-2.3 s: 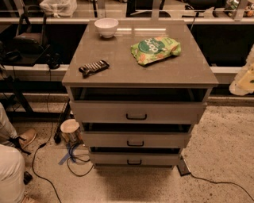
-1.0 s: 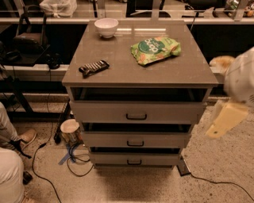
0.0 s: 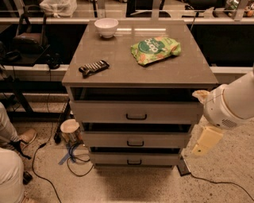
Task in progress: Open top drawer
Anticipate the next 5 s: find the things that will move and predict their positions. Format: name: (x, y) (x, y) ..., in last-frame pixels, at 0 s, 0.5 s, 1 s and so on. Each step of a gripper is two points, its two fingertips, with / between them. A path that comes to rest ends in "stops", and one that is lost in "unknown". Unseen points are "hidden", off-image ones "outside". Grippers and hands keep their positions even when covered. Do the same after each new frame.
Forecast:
robot gripper with yellow fingers: (196, 153)/(193, 94) (189, 148)/(191, 95) (185, 142)/(189, 95) (181, 136)/(186, 94) (176, 132)/(181, 98) (172, 128)/(177, 102) (170, 122)/(173, 111) stops

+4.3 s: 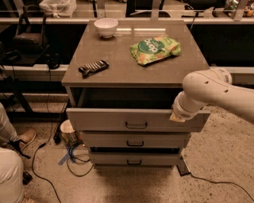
gray drawer with black handle: (138, 110) (138, 110) (138, 109) (138, 108) (138, 108) (138, 108) (138, 111) (138, 114) stops
robot gripper with yellow fingers: (172, 120)/(174, 113) (172, 120)/(174, 113) (171, 130)/(174, 107) (171, 141)/(173, 100) (171, 140)/(171, 97) (169, 133)/(170, 105) (169, 129)/(169, 113) (170, 130)/(169, 118) (170, 133)/(169, 121) (170, 133)/(169, 120) (170, 137)/(168, 118)

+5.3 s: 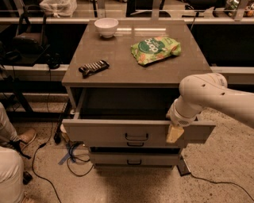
gray drawer with black handle: (138, 116) (138, 116) (138, 116) (138, 117) (138, 120) (138, 122) (138, 125) stops
robot gripper with yellow fingers: (170, 142)/(167, 116) (171, 144)/(167, 118) (171, 146)/(167, 119) (172, 148)/(168, 122) (173, 148)/(169, 127) (174, 149)/(170, 132) (174, 153)/(171, 136) (175, 155)/(172, 137) (177, 159)/(173, 137) (179, 165)/(173, 130) (181, 171)/(173, 123)

